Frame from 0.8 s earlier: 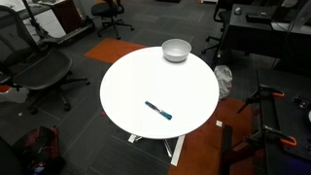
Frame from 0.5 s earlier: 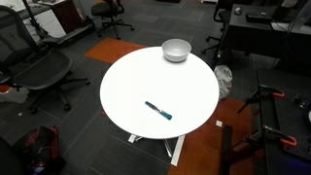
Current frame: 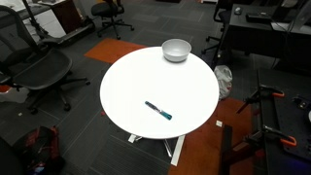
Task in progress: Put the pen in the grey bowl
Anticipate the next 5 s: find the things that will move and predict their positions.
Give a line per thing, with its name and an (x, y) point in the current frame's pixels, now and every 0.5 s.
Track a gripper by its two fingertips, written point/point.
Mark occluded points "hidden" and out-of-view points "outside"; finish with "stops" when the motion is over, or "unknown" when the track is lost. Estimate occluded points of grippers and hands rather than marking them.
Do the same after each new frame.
gripper: (271, 4)/(276, 17) (268, 6)/(273, 19) (243, 26)/(244, 42) (212, 52)/(205, 70) (186, 73)/(177, 90) (174, 84)/(164, 100) (168, 91)/(156, 106) (166, 94)/(155, 109) (166, 98)/(155, 112) (165, 104)/(158, 113) (162, 108)/(159, 111)

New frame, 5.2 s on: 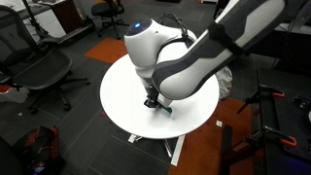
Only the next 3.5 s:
teal and black pen: (159, 104) (163, 73) (171, 51) (177, 37) (178, 39) (176, 44) (175, 51) (175, 51)
gripper: (162, 104)/(159, 106) (164, 73)/(162, 76) (174, 47)/(171, 49) (180, 35)/(177, 36) (179, 39)/(177, 40) (178, 43)/(174, 44) (181, 39)/(168, 43) (182, 39)/(167, 43)

